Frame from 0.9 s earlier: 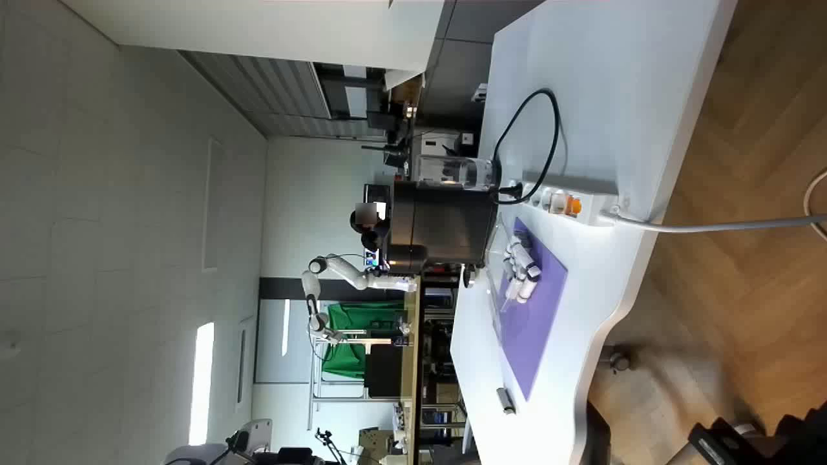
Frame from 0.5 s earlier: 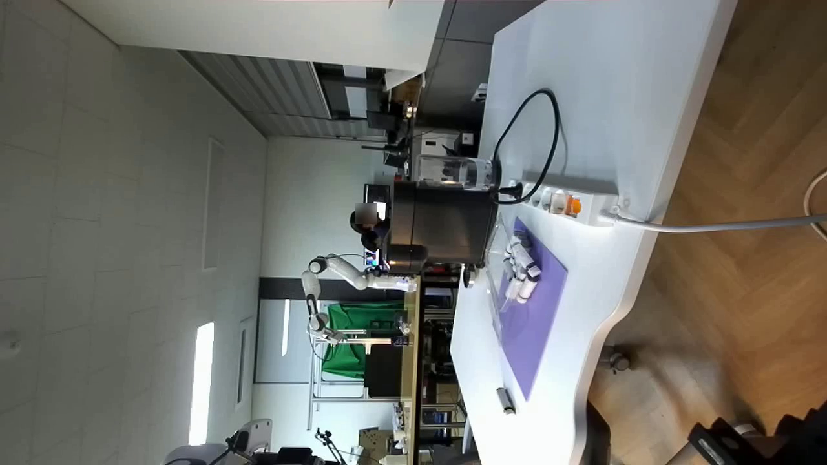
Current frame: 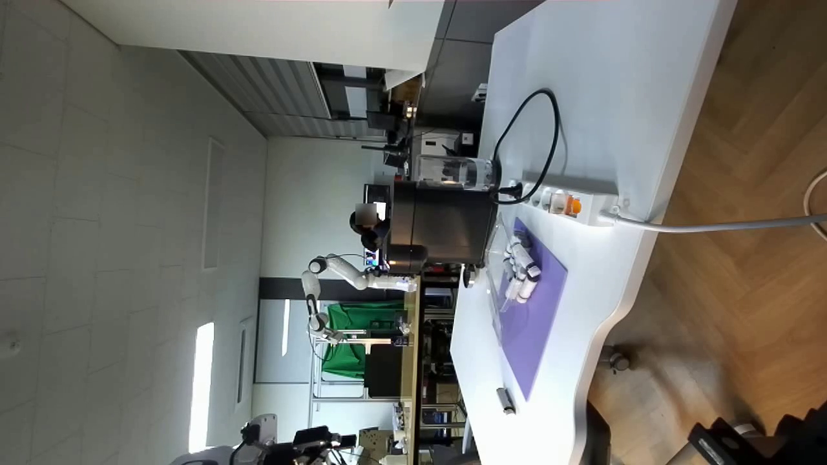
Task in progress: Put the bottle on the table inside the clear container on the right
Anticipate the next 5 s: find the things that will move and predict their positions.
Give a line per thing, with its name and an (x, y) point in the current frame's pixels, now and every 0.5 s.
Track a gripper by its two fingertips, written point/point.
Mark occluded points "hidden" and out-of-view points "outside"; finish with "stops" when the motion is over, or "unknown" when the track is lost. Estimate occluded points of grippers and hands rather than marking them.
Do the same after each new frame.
small dark bottle with white cap: (505, 400) (505, 400) (505, 400) (505, 400) (505, 400) (505, 400) (505, 400) (505, 400) (501, 389) (487, 372) (458, 327)
gripper: (354, 442)/outside (405, 396)/(415, 432) (434, 382)/(447, 417) (433, 381)/(447, 416) (441, 386)/(451, 415) (467, 392)/(472, 417) (499, 404)/(502, 428) (501, 400)/(503, 419) (504, 399)/(505, 406) (486, 372)/(487, 379) (453, 324)/(453, 330)

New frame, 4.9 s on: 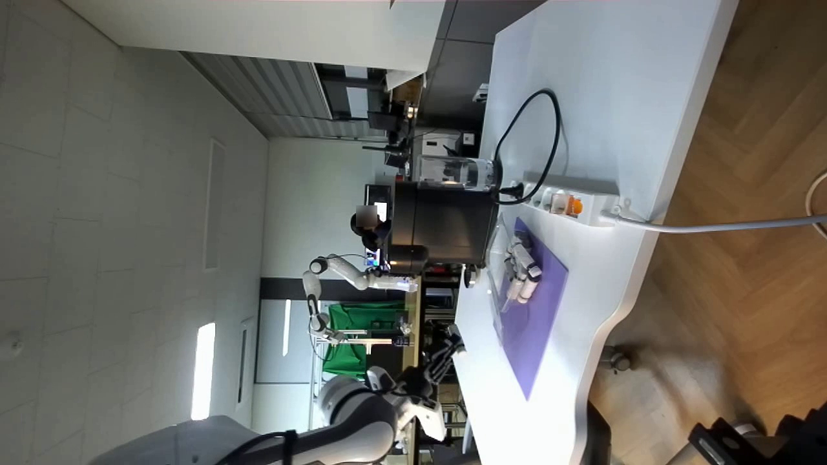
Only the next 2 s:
small dark bottle with white cap: (456, 338) (463, 295) (466, 285) (469, 278) (468, 274)
gripper: (456, 338)/(456, 344) (462, 290)/(462, 295) (464, 290)/(464, 296) (467, 280)/(467, 285) (471, 263)/(468, 276)

